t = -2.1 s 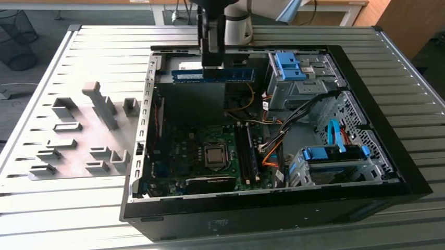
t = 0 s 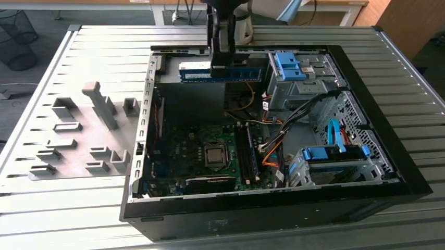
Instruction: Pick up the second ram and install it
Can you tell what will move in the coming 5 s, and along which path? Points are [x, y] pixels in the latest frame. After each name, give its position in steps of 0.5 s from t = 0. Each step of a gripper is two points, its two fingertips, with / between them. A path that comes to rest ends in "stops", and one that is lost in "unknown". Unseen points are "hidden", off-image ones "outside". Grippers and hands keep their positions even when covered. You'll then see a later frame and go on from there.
blue RAM stick: [220, 75] [227, 74] [232, 74] [237, 74] stops
gripper: [216, 80]/[216, 82] [221, 80]/[221, 82] [229, 79]/[229, 81] [232, 79]/[232, 81] stops

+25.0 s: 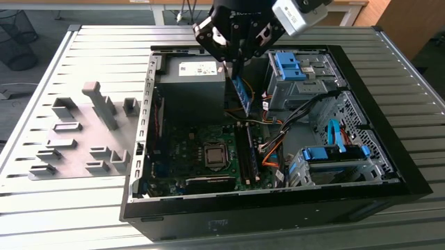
blue RAM stick: [237, 83] [237, 84] [236, 84] [236, 84] [237, 86] [237, 89] [238, 92] [239, 94] [239, 95] stops
gripper: [235, 82]/[233, 82] [235, 83]/[233, 83] [235, 83]/[233, 83] [235, 83]/[233, 83] [235, 83]/[233, 84] [237, 86]/[234, 86] [237, 90]/[235, 90] [239, 93]/[236, 93] stops

